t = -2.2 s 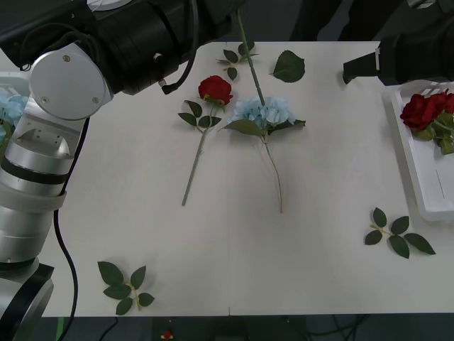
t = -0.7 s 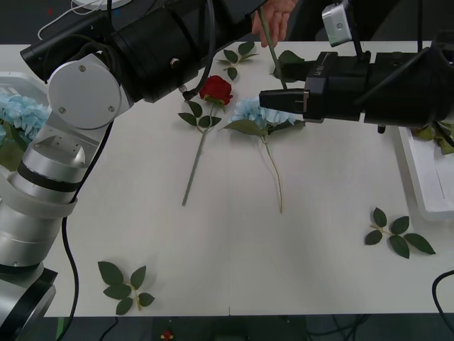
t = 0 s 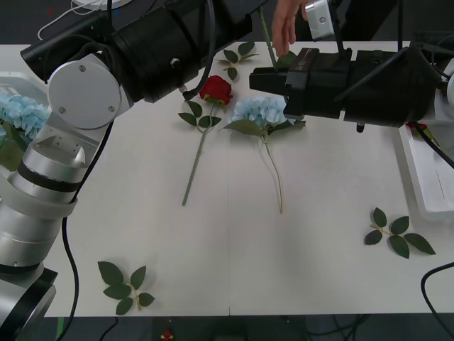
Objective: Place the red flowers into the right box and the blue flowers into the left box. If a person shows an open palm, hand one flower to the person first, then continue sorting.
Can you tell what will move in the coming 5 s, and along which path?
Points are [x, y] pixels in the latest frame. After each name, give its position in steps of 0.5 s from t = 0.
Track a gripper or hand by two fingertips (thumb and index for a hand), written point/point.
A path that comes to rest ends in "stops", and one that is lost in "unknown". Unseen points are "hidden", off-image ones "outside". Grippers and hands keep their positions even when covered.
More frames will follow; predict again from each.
flower with thick green stem: [267, 34] [267, 33] [269, 30] [328, 11] hidden hidden hidden hidden hidden hidden hidden
left gripper: [272, 0]/[268, 0] [272, 0]/[268, 0] [273, 0]/[261, 0] [274, 0]/[260, 0] [274, 0]/[260, 0] [274, 0]/[260, 0] [274, 0]/[260, 0] [268, 4]/[255, 2] [254, 15]/[243, 8] [240, 25]/[231, 13] [204, 35]/[199, 27]
right gripper: [250, 81]/[260, 73] [250, 79]/[253, 75] [250, 72]/[252, 68] [302, 36]/[305, 32] [354, 6]/[357, 5] outside outside outside outside [337, 109]/[338, 104] [316, 121]/[317, 116]
human hand: [275, 43]/[279, 56] [278, 43]/[284, 56] [279, 40]/[285, 56] [285, 39]/[290, 56] [323, 35]/[338, 57] [343, 28]/[354, 49] [358, 20]/[361, 39] [366, 16]/[365, 33] outside outside outside

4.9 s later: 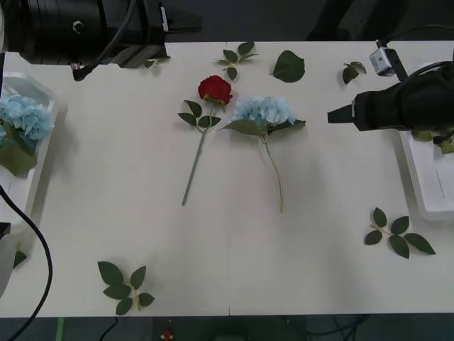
blue hydrangea: [265, 139] [265, 139] [265, 139] [265, 139] [263, 139] [260, 137] [261, 124] [292, 82] [325, 101] [338, 121] [329, 116]
red rose: [205, 131] [205, 131] [205, 131] [205, 131] [205, 131] [205, 131] [197, 129] [192, 124] [194, 117] [200, 119] [200, 119]
left gripper: [201, 26]/[196, 18] [216, 71]/[211, 64] [206, 117]/[189, 109] [199, 139]/[176, 135] [206, 142]/[184, 138] [206, 143]/[193, 140] [196, 142]/[194, 141] [194, 136]/[189, 135] [201, 80]/[183, 75] [197, 49]/[178, 44] [194, 54]/[176, 48]
right gripper: [328, 119]/[328, 114] [270, 129]/[272, 123] [254, 141]/[267, 135] [250, 147]/[270, 143] [257, 146]/[268, 143] [260, 144]/[264, 143] [262, 131]/[265, 129] [289, 92]/[292, 89] [325, 111]/[328, 107] [337, 128]/[340, 125] [326, 125]/[329, 121]

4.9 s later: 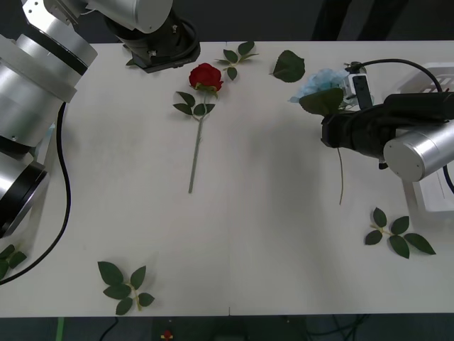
blue hydrangea: [333, 121] [313, 95] [309, 60] [297, 58] [284, 56] [279, 54] [278, 52] [278, 50] stops
left gripper: [194, 54]/[176, 48] [194, 54]/[175, 48] [194, 30]/[177, 23] [140, 9]/[135, 1] [121, 60]/[119, 55] [124, 86]/[123, 82] [153, 101]/[151, 97] [192, 100]/[190, 95] [234, 85]/[233, 80] [257, 97]/[255, 92] [268, 122]/[265, 106]
right gripper: [332, 129]/[335, 126] [302, 108]/[304, 103] [298, 76]/[299, 70] [282, 82]/[284, 75] [268, 80]/[270, 73] [262, 77]/[264, 70] [262, 74]/[264, 67] [262, 72]/[264, 65] [263, 70]/[265, 63] stops

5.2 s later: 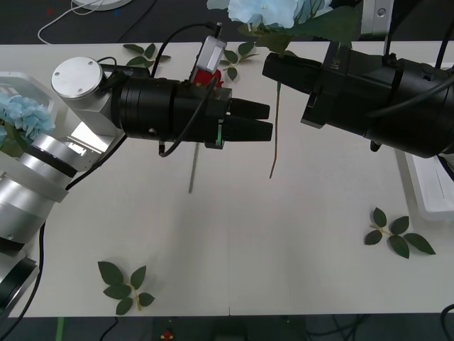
blue hydrangea: [279, 47] [279, 46] [279, 45] [279, 43] [277, 40] [272, 34] [253, 28] [215, 18] [201, 12] [155, 7] [160, 10]
left gripper: [272, 132]/[270, 112] [279, 130]/[277, 115] [286, 127]/[284, 118] [291, 124]/[289, 120] [291, 122]/[290, 118] [287, 121]/[285, 116] [270, 114]/[268, 110] [236, 99]/[235, 95] [224, 82]/[223, 78] [176, 38]/[174, 34] [171, 8]/[169, 5]
right gripper: [263, 68]/[265, 61] [263, 68]/[265, 61] [263, 68]/[265, 61] [263, 67]/[266, 60] [257, 74]/[272, 51] [253, 78]/[278, 46] [253, 77]/[277, 45] [253, 76]/[277, 45] [253, 75]/[277, 44] [254, 72]/[278, 42] [255, 69]/[279, 40]
human hand: outside outside outside outside outside [163, 23]/[178, 32] [184, 28]/[201, 37] [184, 26]/[200, 35] [182, 26]/[198, 35] [179, 28]/[195, 38] [169, 27]/[179, 42]

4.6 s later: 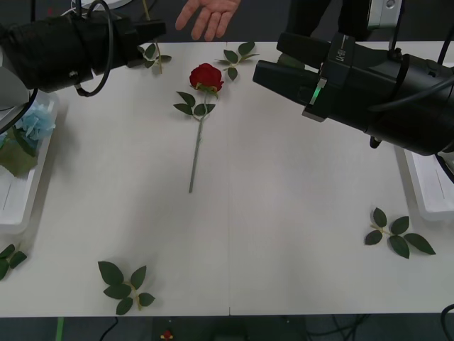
blue hydrangea: [145, 6] [164, 11] hidden hidden hidden hidden hidden hidden hidden hidden hidden
left gripper: [166, 29]/[165, 25] [172, 2]/[170, 0] outside outside outside outside outside outside outside [200, 4]/[194, 3] [188, 29]/[186, 24]
right gripper: [255, 72]/[278, 42] [255, 69]/[279, 40] [255, 69]/[279, 40] [256, 69]/[279, 40] [331, 87]/[342, 48] [383, 102]/[393, 58] [385, 100]/[398, 57] [386, 99]/[399, 56] stops
human hand: [178, 28]/[194, 38] [167, 27]/[175, 43] [175, 21]/[168, 49] [175, 20]/[177, 49] [177, 18]/[177, 47] [182, 13]/[180, 43] outside outside outside outside outside

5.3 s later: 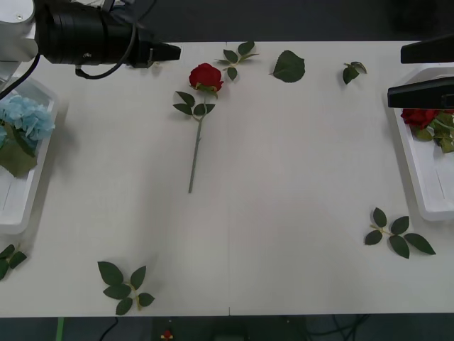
red rose: [200, 119] [200, 119] [200, 119] [200, 119] [200, 119] [200, 119] [200, 119] [199, 119] [192, 128] [185, 138] [178, 147]
left gripper: [180, 55]/[179, 50] [172, 74]/[172, 69] [188, 90]/[188, 83] [205, 128]/[189, 121] [211, 146]/[194, 141] [206, 153]/[189, 149] [201, 154]/[189, 151] [195, 153]/[192, 152] [187, 159]/[184, 157] [179, 164]/[176, 162] [171, 169]/[168, 168]

